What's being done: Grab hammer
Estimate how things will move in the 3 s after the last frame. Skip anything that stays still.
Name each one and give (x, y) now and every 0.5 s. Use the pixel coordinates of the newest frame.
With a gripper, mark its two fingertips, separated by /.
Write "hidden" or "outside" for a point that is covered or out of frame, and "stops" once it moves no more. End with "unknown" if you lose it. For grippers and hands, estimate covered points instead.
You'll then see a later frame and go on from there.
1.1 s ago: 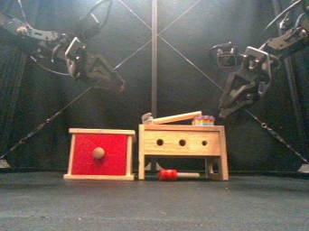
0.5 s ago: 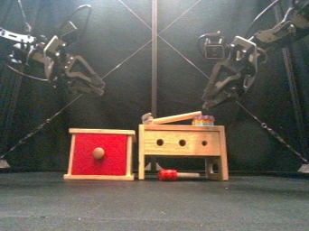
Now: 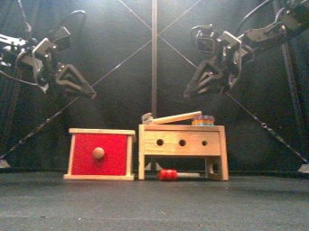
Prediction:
robot's left gripper: (86, 91)/(86, 86) (76, 100)/(76, 97) (72, 104)/(73, 100) (75, 103)/(74, 100) (78, 107)/(78, 104) stops
robot's right gripper: (185, 86)/(186, 91) (157, 81)/(158, 84) (135, 72)/(136, 74) (157, 99)/(160, 101) (165, 106)/(170, 109) (169, 116)/(174, 117) (171, 116)/(173, 117)

